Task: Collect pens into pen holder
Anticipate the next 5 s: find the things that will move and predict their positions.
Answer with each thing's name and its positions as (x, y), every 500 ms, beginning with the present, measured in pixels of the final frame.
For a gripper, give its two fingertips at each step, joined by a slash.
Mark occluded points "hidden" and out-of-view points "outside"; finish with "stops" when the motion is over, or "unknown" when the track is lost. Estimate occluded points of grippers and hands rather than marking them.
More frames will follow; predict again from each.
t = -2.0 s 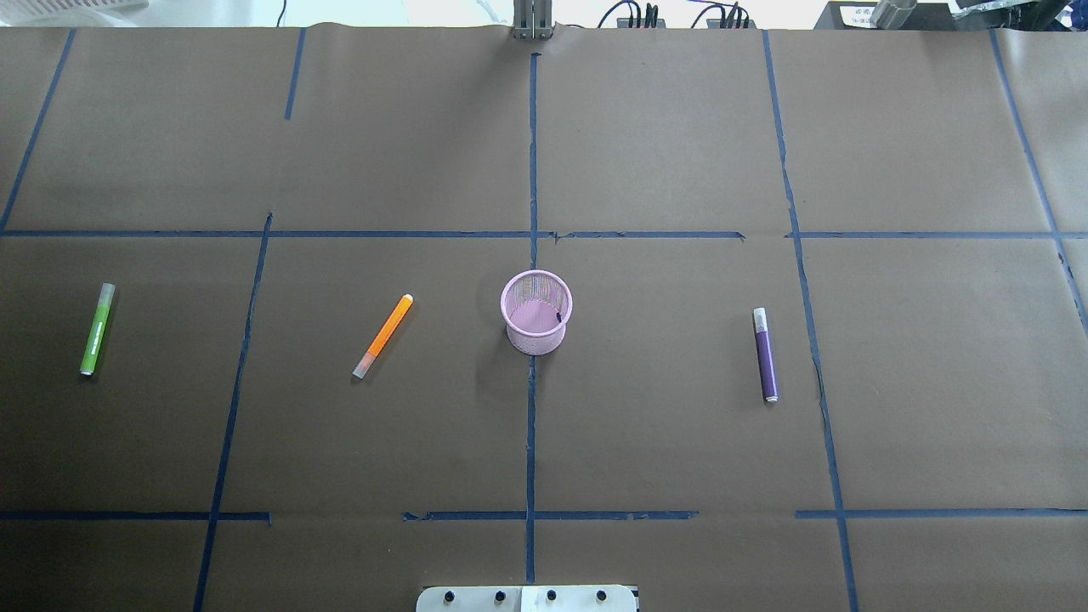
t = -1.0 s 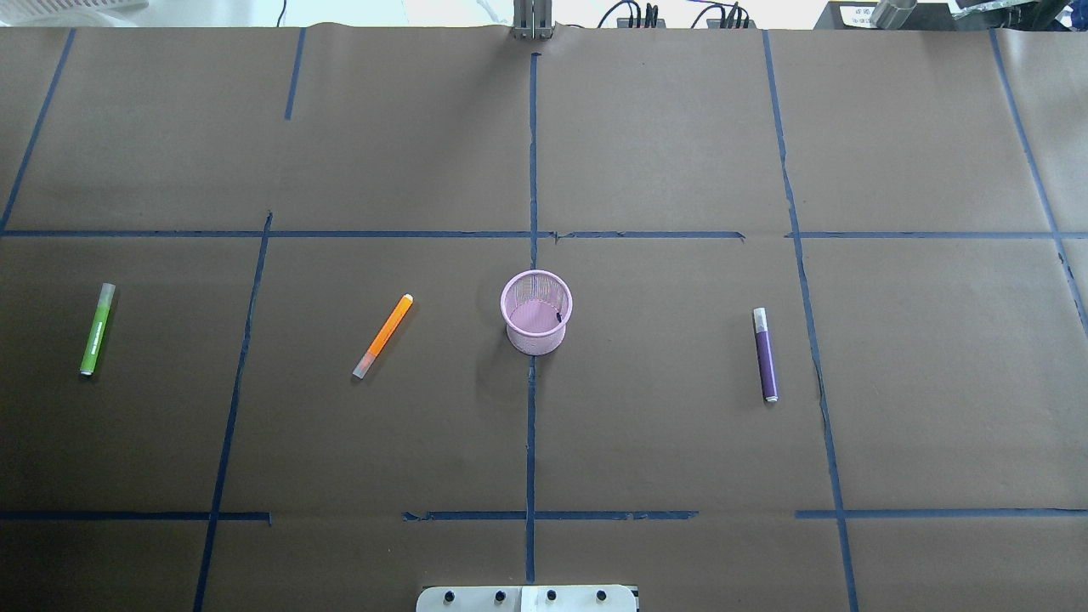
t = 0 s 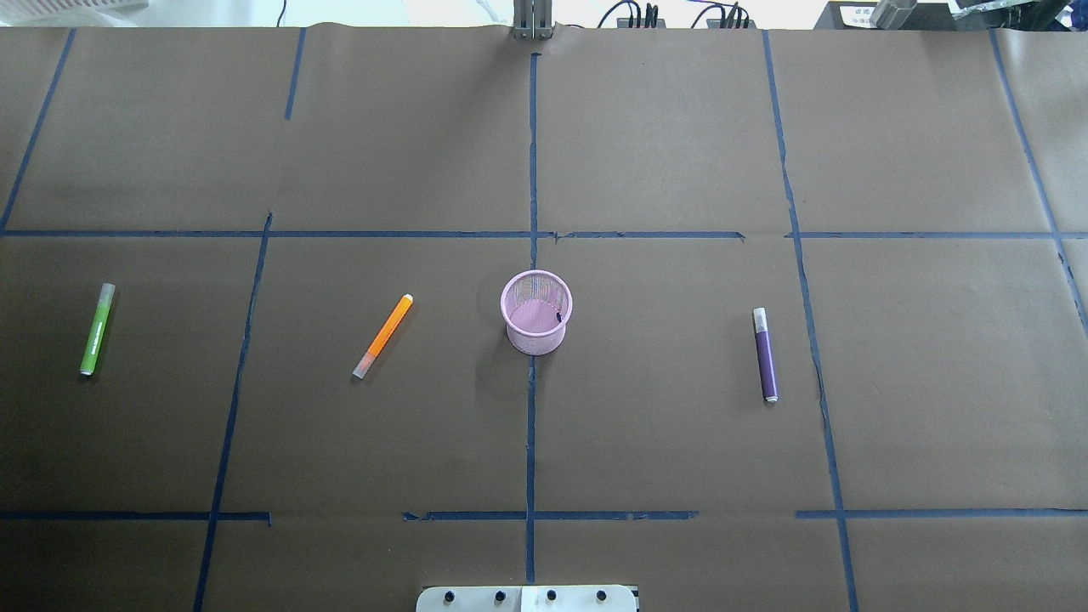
robot's left gripper: outside outside outside outside/(39, 255) (17, 245)/(78, 265) (22, 251)/(83, 262) (61, 277)/(118, 288) (75, 296)/(131, 308) (79, 300)/(128, 311) (95, 305)/(116, 310) (104, 301)/(114, 303)

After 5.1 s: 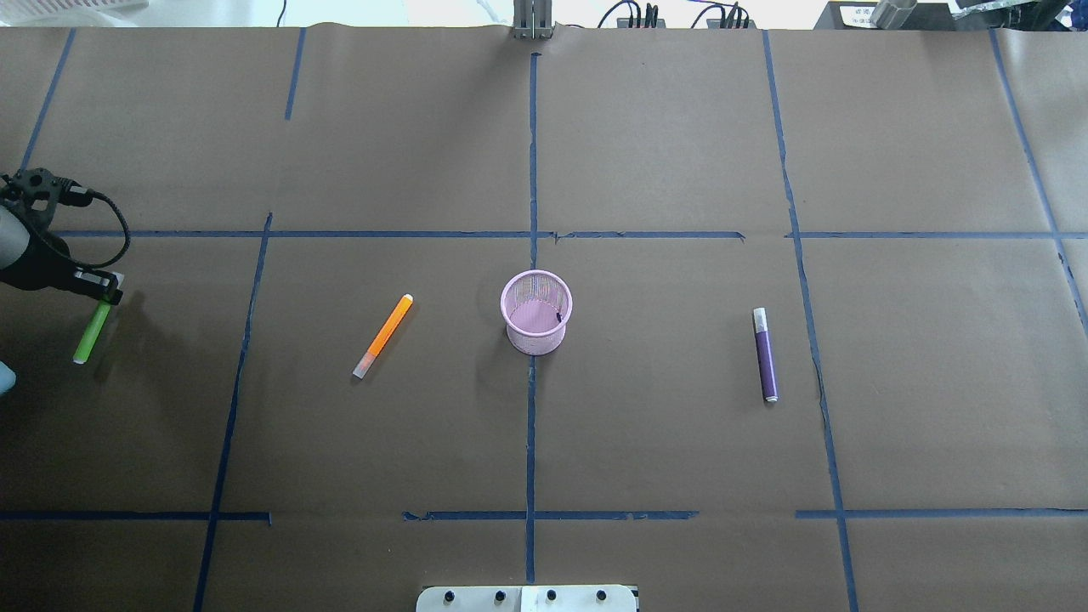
green pen: (97, 318) (179, 256) (260, 195) (357, 193) (464, 231) (517, 250) (528, 247) (533, 247) (539, 272) (539, 285) (539, 303)
robot's left gripper: (107, 295)/(117, 298) (168, 232)/(177, 236) (275, 166)/(285, 172) (369, 166)/(380, 172) (470, 200)/(480, 205) (521, 225)/(531, 230) (526, 214)/(536, 219) (533, 221)/(543, 226) (538, 248)/(548, 253) (528, 249)/(551, 261) (503, 209)/(554, 237)

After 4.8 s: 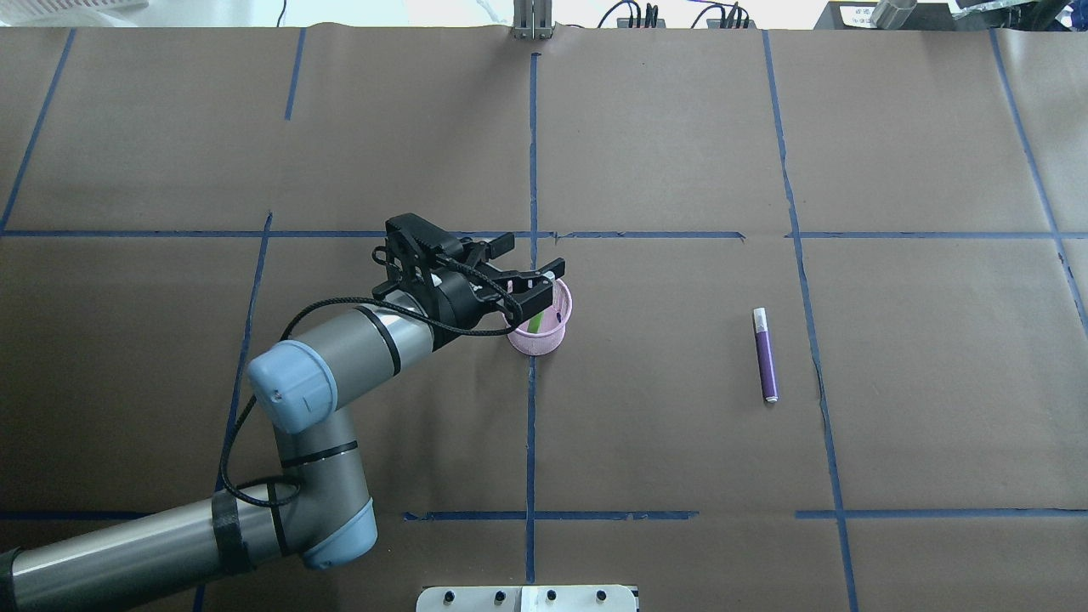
yellow pen: hidden hidden hidden hidden hidden hidden hidden hidden hidden (1060, 194) (942, 119)
robot's left gripper: (516, 237)/(560, 260) (454, 170)/(506, 196) (368, 144)/(422, 165) (356, 148)/(410, 169) (351, 151)/(405, 173) (349, 151)/(403, 174) (349, 151)/(403, 174) (349, 152)/(403, 175) (344, 157)/(398, 180) (320, 195)/(374, 215) (311, 213)/(364, 233)
robot's right gripper: outside outside outside outside outside outside outside outside outside (1057, 162)/(1066, 160) (954, 71)/(964, 70)

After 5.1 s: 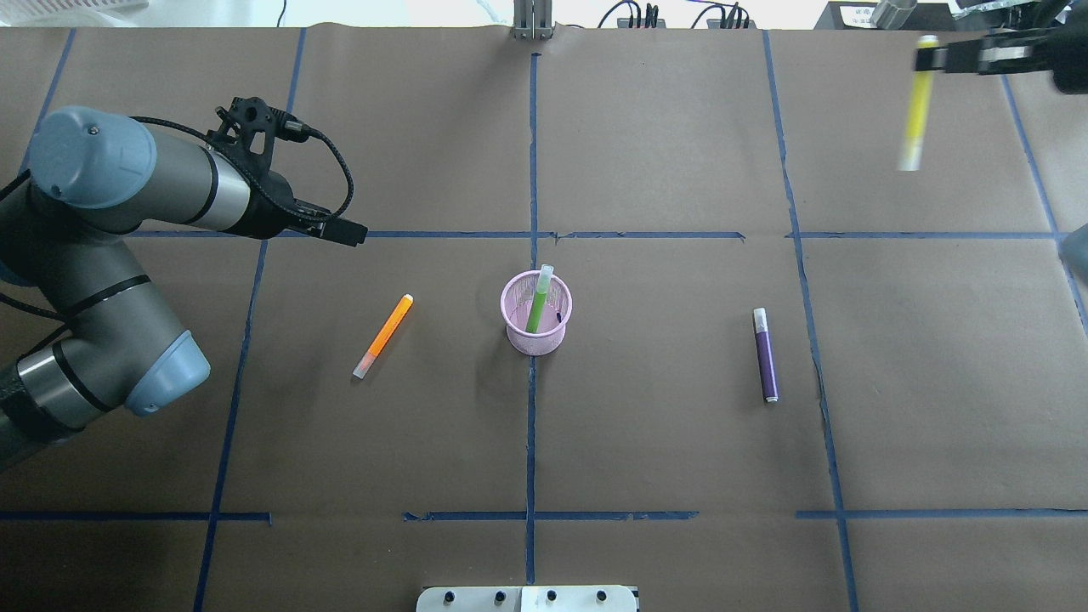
yellow pen: (918, 104) (703, 164) (589, 224) (547, 240) (533, 265) (528, 297) stops
robot's left gripper: (310, 215)/(363, 235) (309, 219)/(361, 240) (310, 221)/(361, 241) (307, 223)/(358, 243) (304, 225)/(355, 246) (304, 226)/(355, 246) (310, 225)/(361, 245) (333, 241)/(385, 262) (361, 277)/(413, 298) (369, 298)/(420, 321) (377, 304)/(422, 324)
robot's right gripper: (913, 66)/(923, 65) (700, 128)/(712, 127) (587, 191)/(600, 188) (542, 207)/(556, 204) (525, 231)/(539, 228) (511, 258)/(544, 249) (495, 264)/(564, 240) (543, 234)/(612, 207) (647, 236)/(718, 217) (681, 238)/(753, 225) (684, 237)/(756, 224)

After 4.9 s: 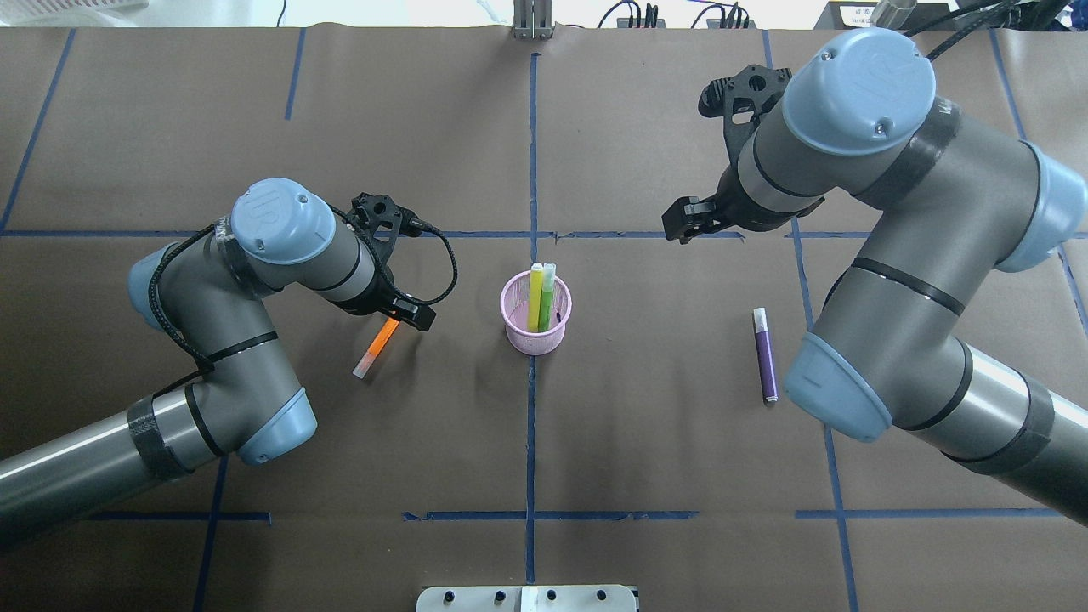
orange pen: (383, 337) (383, 337) (383, 337) (386, 329) (397, 305) (423, 250) (465, 217) (510, 240) (528, 253) stops
robot's left gripper: (376, 303)/(422, 324) (385, 308)/(417, 322) (387, 312)/(413, 324) (395, 316)/(405, 320) (403, 282)/(413, 286) (439, 218)/(449, 223) (470, 179)/(479, 184) (516, 206)/(524, 211) (534, 227)/(542, 232) stops
robot's right gripper: (684, 237)/(756, 224) (684, 236)/(757, 224) (684, 236)/(757, 224) (684, 235)/(757, 223) (688, 239)/(761, 228) (704, 245)/(776, 236) (707, 245)/(779, 237) stops

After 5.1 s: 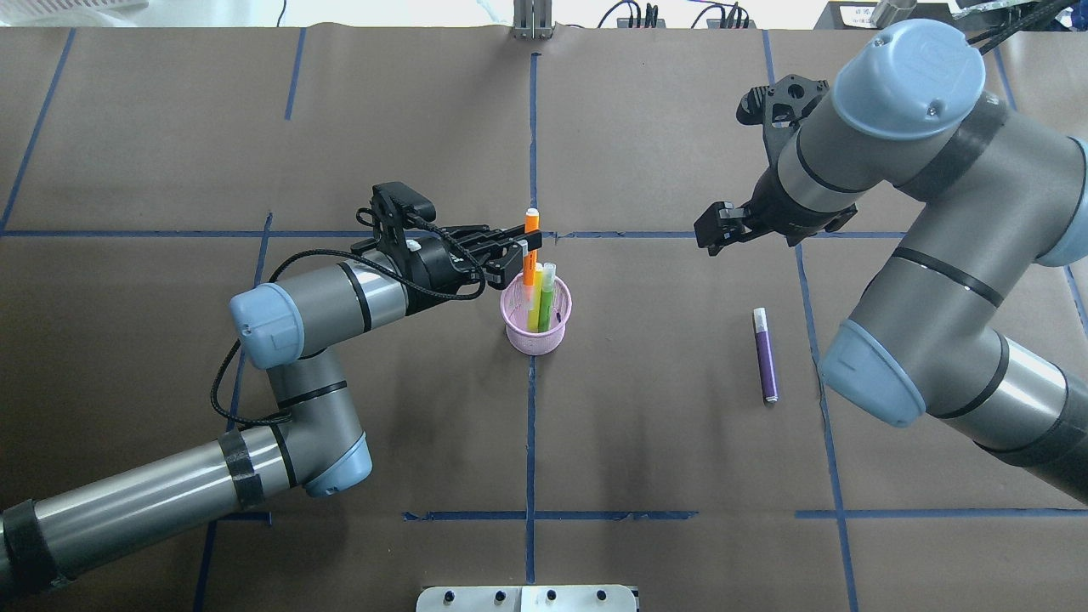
orange pen: (530, 260) (529, 286) (528, 299) stops
robot's left gripper: (532, 233)/(541, 238) (516, 230)/(547, 249) (498, 211)/(533, 233) (422, 177)/(465, 199) (347, 163)/(391, 178) (306, 158)/(350, 171) (298, 159)/(342, 174) stops
robot's right gripper: (713, 250)/(784, 241) (714, 250)/(786, 242) (722, 256)/(794, 248) (729, 284)/(796, 275) (727, 302)/(788, 293) (735, 310)/(796, 303) (736, 321)/(796, 314) (736, 327)/(789, 321) (737, 333)/(783, 327) (747, 334)/(772, 331) (750, 330)/(761, 329)

